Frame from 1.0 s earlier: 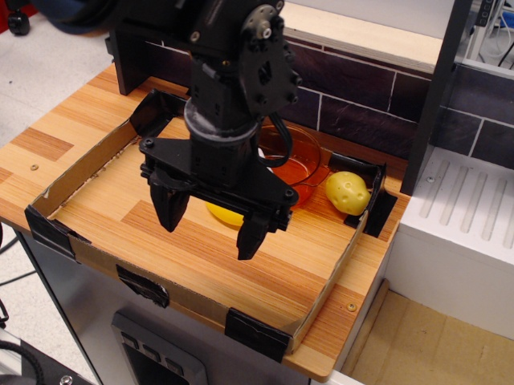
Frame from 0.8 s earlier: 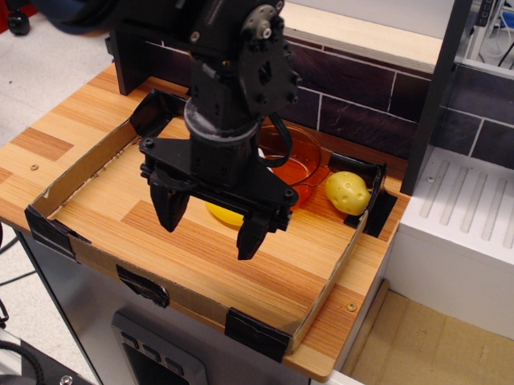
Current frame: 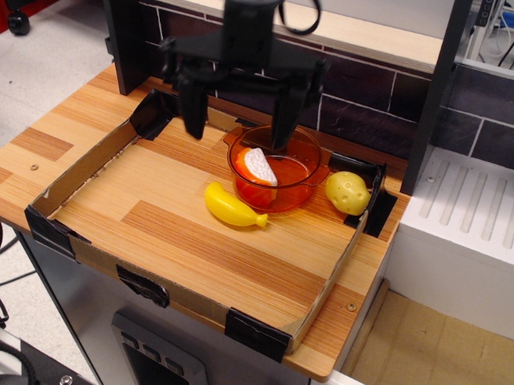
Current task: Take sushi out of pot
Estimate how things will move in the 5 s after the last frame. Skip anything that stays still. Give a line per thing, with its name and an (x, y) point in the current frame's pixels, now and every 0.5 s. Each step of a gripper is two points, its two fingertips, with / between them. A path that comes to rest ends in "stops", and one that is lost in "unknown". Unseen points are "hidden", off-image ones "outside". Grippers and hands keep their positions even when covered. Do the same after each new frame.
salmon sushi: (255, 176) (255, 176) (255, 176) (255, 176) (257, 175) (261, 173) (268, 173) (274, 161) (276, 106) (226, 108) (134, 140)
black robot gripper: (196, 138)/(279, 148) (217, 123)/(288, 123) (222, 124)/(286, 118) (227, 145)/(284, 138) (233, 161)/(286, 154) (240, 172)/(293, 163) (247, 181)/(299, 172) (253, 174)/(294, 165) (254, 125)/(298, 114) (200, 130)/(252, 118) (108, 160)/(163, 152)

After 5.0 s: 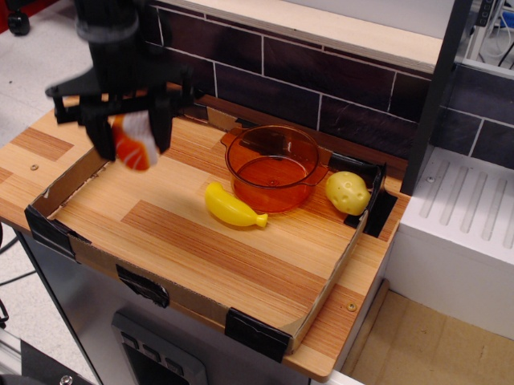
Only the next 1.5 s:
salmon sushi: (134, 140) (115, 174) (114, 187) (114, 198)
black robot gripper: (108, 160)/(163, 152) (89, 187)/(142, 182) (86, 182)/(150, 177) (84, 178)/(156, 173)

